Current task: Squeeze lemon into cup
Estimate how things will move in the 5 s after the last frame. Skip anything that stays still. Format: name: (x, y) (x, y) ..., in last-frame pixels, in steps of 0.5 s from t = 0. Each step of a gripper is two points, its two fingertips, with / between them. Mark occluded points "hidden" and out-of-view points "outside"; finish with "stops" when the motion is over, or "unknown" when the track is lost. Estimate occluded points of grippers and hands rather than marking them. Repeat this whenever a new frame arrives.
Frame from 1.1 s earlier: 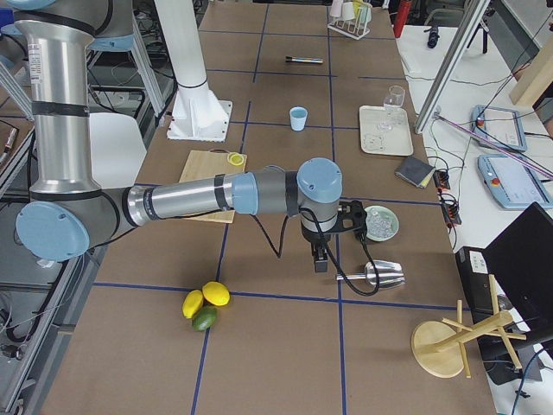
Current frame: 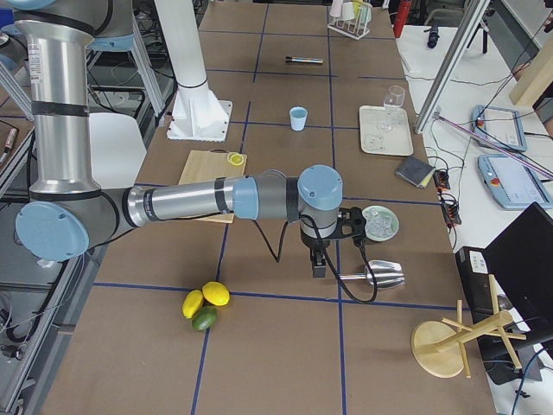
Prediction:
robot's right gripper: (314, 240)/(317, 271) (313, 243)/(316, 274) (312, 249)/(313, 280) (308, 260)/(309, 291) (308, 262)/(308, 293) (309, 262)/(309, 294) (312, 263)/(312, 295) stops

